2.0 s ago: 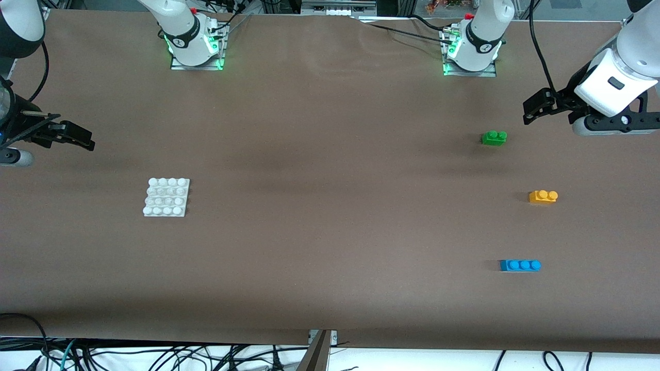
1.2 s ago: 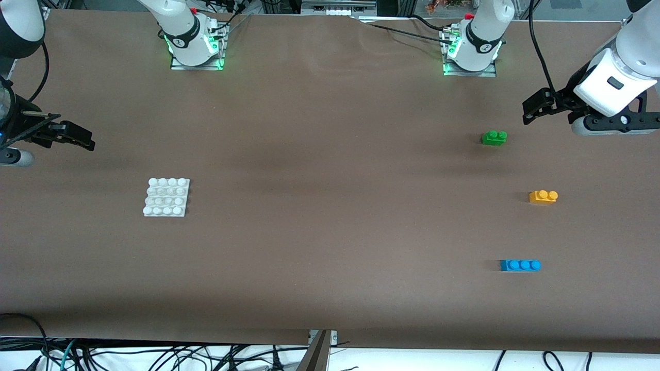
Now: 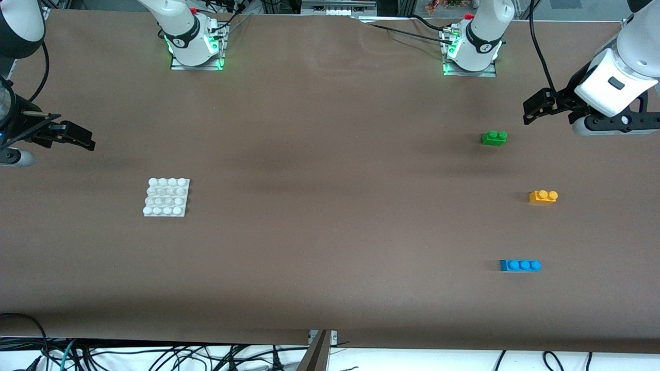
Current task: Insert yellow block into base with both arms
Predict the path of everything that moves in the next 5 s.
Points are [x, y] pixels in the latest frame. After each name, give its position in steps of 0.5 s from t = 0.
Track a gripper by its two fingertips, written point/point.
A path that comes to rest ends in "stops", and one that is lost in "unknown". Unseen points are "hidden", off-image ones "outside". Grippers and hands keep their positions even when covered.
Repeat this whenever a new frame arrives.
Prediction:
robot's right gripper: [53, 144]/[91, 147] [53, 144]/[91, 147] [53, 144]/[92, 147] [53, 144]/[92, 147] [59, 147]/[98, 149] [84, 164]/[118, 166] [111, 193]/[139, 197] [127, 195]/[153, 198] [133, 190]/[158, 193] [137, 190]/[160, 193] [138, 193]/[162, 195]

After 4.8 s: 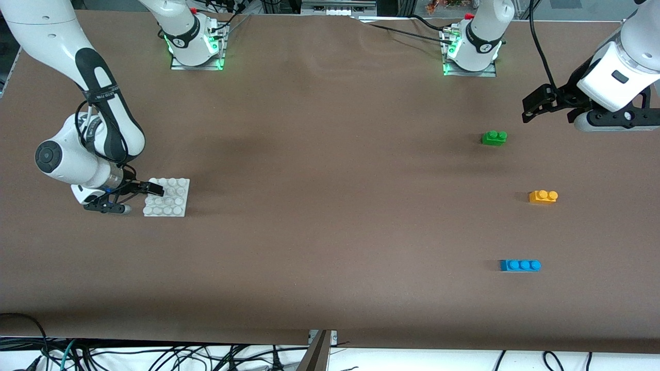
white studded base plate: [166, 197] [166, 197] [165, 198] [165, 198] [166, 198] [176, 201] [186, 203] [197, 204] [208, 204] [220, 203] [234, 203]
robot's right gripper: [137, 191]/[161, 193] [139, 193]/[163, 196] [142, 194]/[163, 196] [146, 195]/[162, 196] [147, 195]/[163, 196] [157, 199]/[173, 199] [167, 201]/[183, 201] [178, 202]/[193, 202] [188, 202]/[204, 202] [201, 202]/[217, 201] [213, 201]/[229, 201]

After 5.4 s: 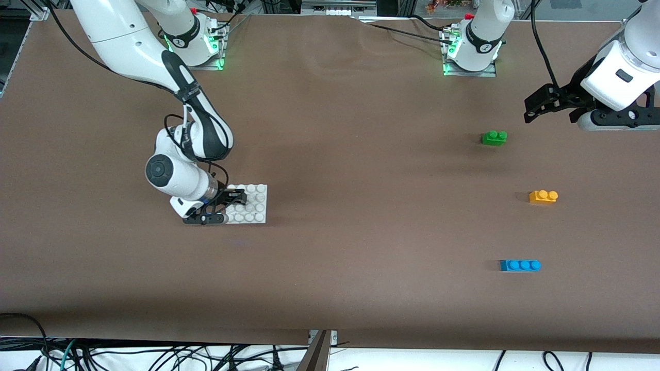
white studded base plate: [245, 204] [259, 203] [273, 202] [285, 202] [294, 201] [304, 199] [315, 195] [324, 193] [334, 192] [343, 191] [345, 190]
robot's right gripper: [226, 203]/[242, 202] [240, 203]/[256, 202] [254, 201]/[270, 201] [265, 201]/[281, 200] [273, 201]/[290, 201] [284, 198]/[301, 197] [295, 194]/[312, 194] [305, 192]/[321, 191] [314, 188]/[331, 187] [323, 190]/[340, 189] [327, 189]/[344, 188]

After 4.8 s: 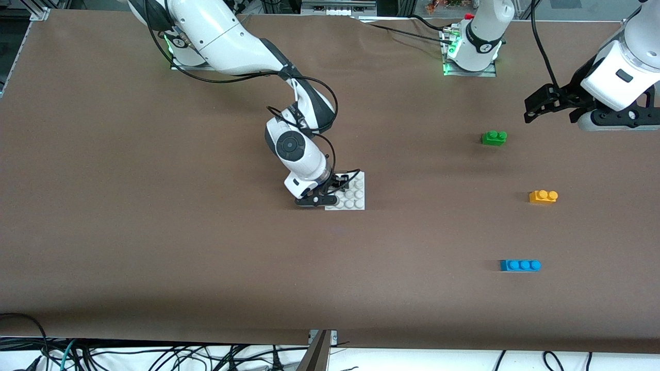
robot's left gripper: [527, 119]/[569, 118] [527, 119]/[569, 118] [527, 119]/[569, 118] [528, 120]/[570, 119] [549, 132]/[589, 128] [536, 145]/[572, 140] [522, 169]/[554, 164] [527, 180]/[556, 178] [532, 184]/[558, 182] [538, 189]/[564, 188] [536, 190]/[562, 189]
robot's right gripper: [326, 190]/[342, 189] [329, 188]/[347, 187] [322, 193]/[348, 191] [282, 199]/[310, 196] [219, 199]/[249, 199] [167, 199]/[199, 201] [100, 181]/[136, 183] [42, 132]/[80, 137] [50, 135]/[86, 140] stops

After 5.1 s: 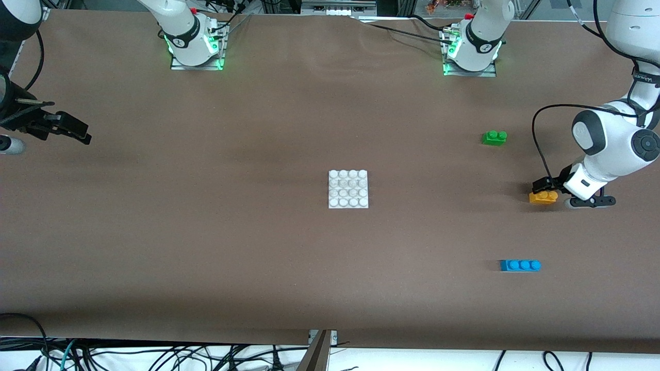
yellow block: [543, 197] [543, 197] [543, 197] [545, 196] [536, 192] [471, 180] [401, 170] hidden hidden hidden hidden
robot's left gripper: [536, 191]/[562, 190] [533, 193]/[559, 192] [532, 194]/[556, 193] [534, 195]/[553, 195] [535, 187]/[555, 188] [457, 174]/[478, 174] [376, 166]/[397, 165] [343, 177]/[363, 175] stops

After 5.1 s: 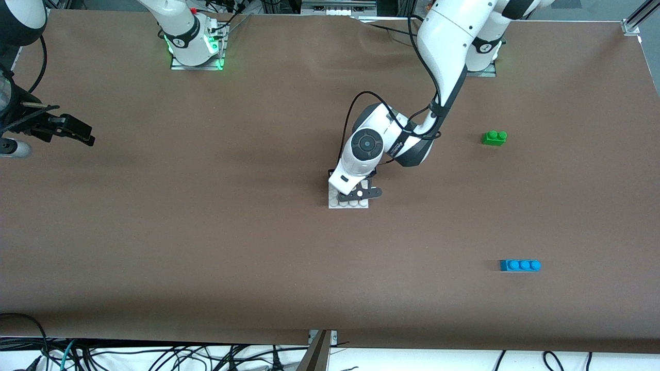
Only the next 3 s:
robot's left gripper: [339, 179]/[357, 177] [334, 181]/[360, 177] [349, 185]/[378, 179] [424, 161]/[458, 159] [509, 132]/[549, 138] [521, 126]/[562, 131] [523, 126]/[564, 129]

